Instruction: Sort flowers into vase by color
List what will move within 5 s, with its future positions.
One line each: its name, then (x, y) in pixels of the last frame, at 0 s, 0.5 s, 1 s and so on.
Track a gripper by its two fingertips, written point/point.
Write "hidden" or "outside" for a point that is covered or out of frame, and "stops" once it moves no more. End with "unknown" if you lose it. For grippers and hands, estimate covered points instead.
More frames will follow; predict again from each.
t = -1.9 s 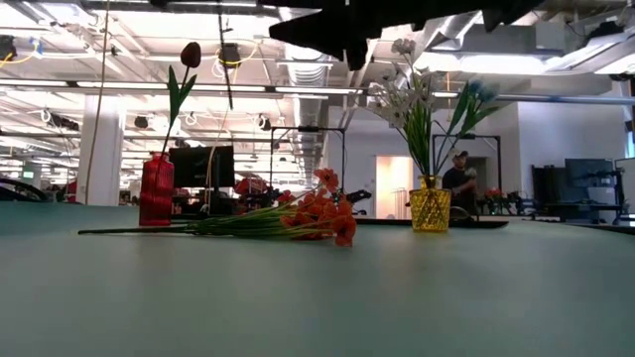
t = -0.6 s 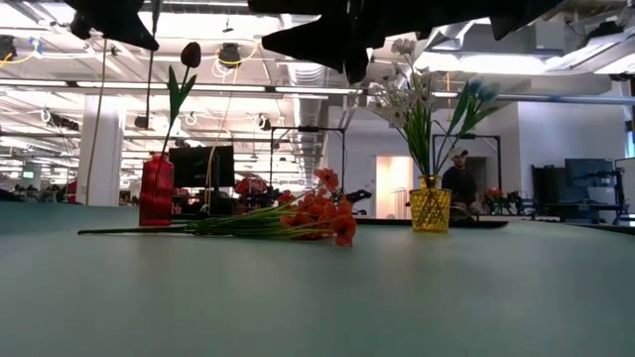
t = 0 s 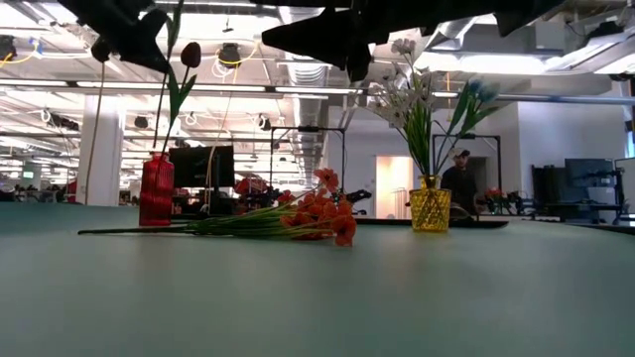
red tulip: (168, 56) (170, 71) (170, 87) (170, 104) (170, 115) (171, 121) (174, 124) (172, 123) (172, 123) (172, 123) hidden
robot's left gripper: (170, 73)/(170, 73) (169, 83)/(169, 83) (167, 97)/(167, 97) (167, 121)/(167, 121) (166, 123)/(166, 123) (163, 138)/(163, 138) (145, 146)/(153, 145) (112, 115)/(119, 108) (106, 101)/(101, 77) (146, 138)/(130, 125) (205, 200)/(193, 205)
robot's right gripper: outside/(264, 39) outside/(265, 41) outside/(265, 41) outside/(265, 40) outside/(266, 42) outside/(266, 42) outside/(266, 42) (253, 0)/(265, 44) (253, 2)/(266, 45) (253, 12)/(266, 52) (255, 26)/(269, 65)

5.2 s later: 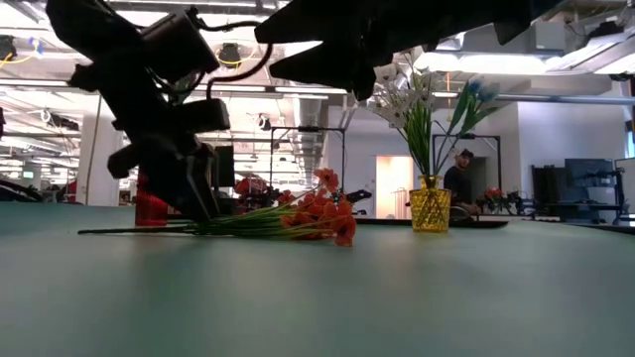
orange-red flower bunch: (260, 218) (260, 218) (269, 149) (231, 50) (171, 5) (154, 14) (161, 33) (158, 47) (156, 56) stops
robot's left gripper: (217, 217)/(206, 223) (220, 235)/(213, 240) (228, 199)/(228, 199) (230, 43)/(230, 42) outside (151, 14)/(151, 14) (162, 47)/(162, 47) (160, 62)/(160, 62) (160, 70)/(160, 70) stops

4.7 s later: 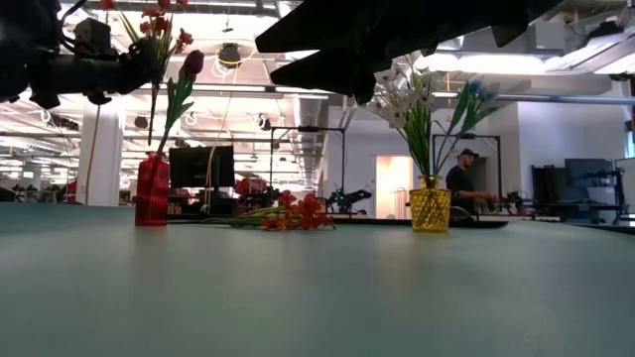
orange-red flower bunch: (156, 57) (159, 60) (155, 50) (148, 10) (162, 2) (189, 4) (206, 5) (207, 5) (209, 5) (211, 6) (214, 8)
robot's left gripper: (161, 73)/(161, 73) (163, 75)/(163, 75) (161, 65)/(161, 65) outside outside outside outside outside outside outside (231, 4)/outside
robot's right gripper: (259, 44)/(273, 79) (258, 42)/(272, 77) (258, 42)/(272, 77) outside/(259, 15) outside outside outside (197, 1)/(199, 3) (198, 8)/(200, 10) (198, 16)/(201, 18) (204, 26)/(206, 29)

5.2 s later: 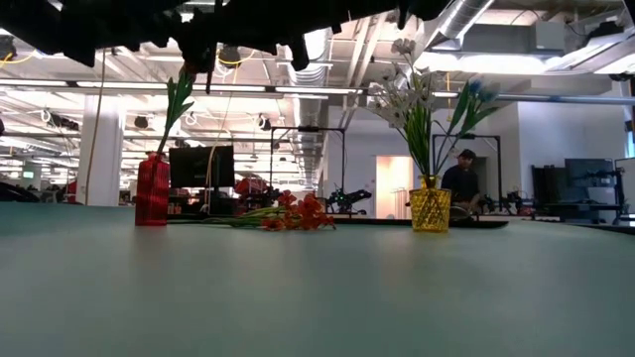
orange-red flower bunch: (216, 10) (220, 14) (223, 14) (215, 14) (183, 19) (153, 27) (147, 25) (145, 26) (151, 47) (158, 68) (163, 87)
robot's left gripper: (238, 13)/outside (235, 14)/(225, 2) (233, 13)/(233, 13) (236, 43)/(236, 43) (186, 59)/(186, 59) (167, 74)/(167, 74) (159, 63)/(159, 63) (158, 68)/(158, 68) (159, 88)/(159, 88) (161, 98)/(161, 98) (167, 130)/(167, 130)
robot's right gripper: (204, 32)/(207, 35) (206, 44)/(209, 46) (205, 40)/(214, 49) (241, 68)/(260, 87) (267, 110)/(290, 118) (271, 115)/(292, 122) (272, 117)/(293, 123) (273, 117)/(293, 124) (272, 113)/(293, 121) stops

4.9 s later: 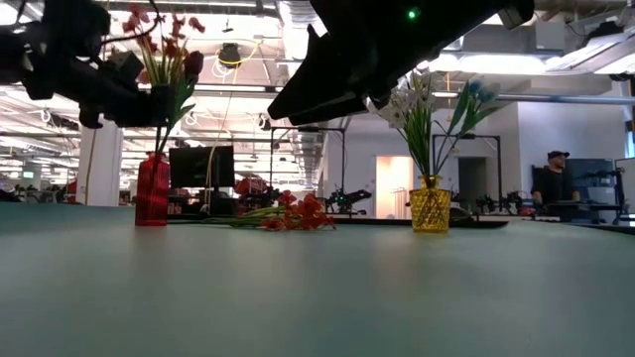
orange-red flower bunch: (163, 84) (167, 99) (162, 109) (153, 108) (149, 109) stops
orange-red flower bunch: (272, 216) (272, 216) (272, 216) (272, 216) (272, 216) (272, 216) (272, 216) (272, 216) (272, 216) (272, 216) (274, 202)
robot's left gripper: (166, 124)/(166, 124) (168, 141)/(168, 141) (156, 147)/(169, 147) (144, 142)/(162, 142) (138, 133)/(154, 133) (147, 150)/(161, 150) (151, 157)/(164, 156) (143, 143)/(149, 136) (133, 133)/(132, 122) (137, 129)/(134, 120) (137, 129)/(134, 121)
robot's right gripper: (271, 112)/(292, 122) (270, 112)/(291, 122) (270, 112)/(290, 122) (267, 107)/(287, 119) (260, 100)/(280, 117) (255, 108)/(275, 128) (257, 119)/(276, 138) (254, 120)/(273, 138) (267, 155)/(283, 158) (244, 202)/(257, 198) (258, 224)/(264, 220)

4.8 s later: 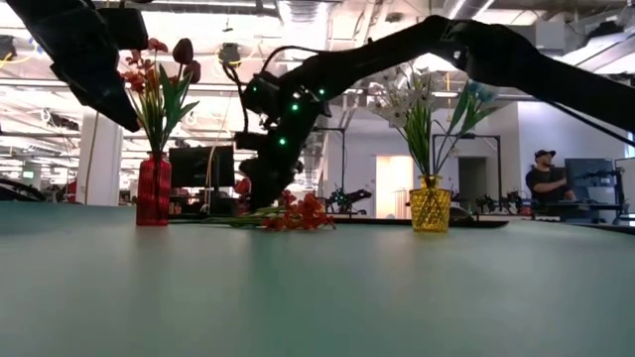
orange-red flower bunch: (272, 216) (277, 181) (282, 146) (260, 129) (174, 63) (161, 56) (154, 53) (154, 57) (158, 60) (167, 46) (164, 5)
robot's left gripper: (137, 129)/(134, 121) (137, 129)/(134, 121) (139, 128)/(135, 121) (147, 123)/(139, 114) (134, 101)/(113, 70) (117, 102)/(79, 63) (126, 119)/(94, 87) (127, 93)/(119, 84) (136, 92)/(136, 92) (176, 97)/(176, 97) (175, 31)/(175, 31)
robot's right gripper: (250, 215)/(262, 210) (254, 210)/(254, 210) (285, 140)/(285, 140) (268, 113)/(267, 113) (203, 40)/(203, 39) (199, 24)/(199, 24) (195, 20)/(195, 19) (198, 26)/(197, 24) (197, 28)/(193, 17) (221, 44)/(218, 0) (331, 121)/(333, 92)

